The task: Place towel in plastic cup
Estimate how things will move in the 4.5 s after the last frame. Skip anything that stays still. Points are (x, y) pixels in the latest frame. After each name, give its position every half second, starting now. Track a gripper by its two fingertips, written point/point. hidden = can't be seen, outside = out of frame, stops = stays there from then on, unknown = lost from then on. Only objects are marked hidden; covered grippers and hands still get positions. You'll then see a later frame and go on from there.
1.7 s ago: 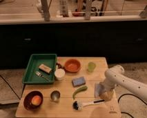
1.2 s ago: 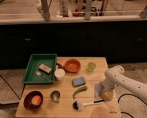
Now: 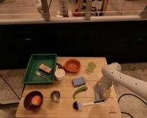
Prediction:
gray-blue towel: (99, 91) (99, 88) (98, 86) (97, 84) (96, 81) (96, 79) (95, 76) (94, 74) (94, 71) (93, 70)
robot's right gripper: (107, 98)/(98, 85) (104, 94)/(99, 87) (102, 90)/(102, 89) (103, 90)/(102, 89) (103, 87)/(102, 86) (102, 83)/(101, 82) (100, 78)/(100, 77) (99, 74)/(99, 73) (98, 70)/(98, 70) (96, 68)/(95, 67)

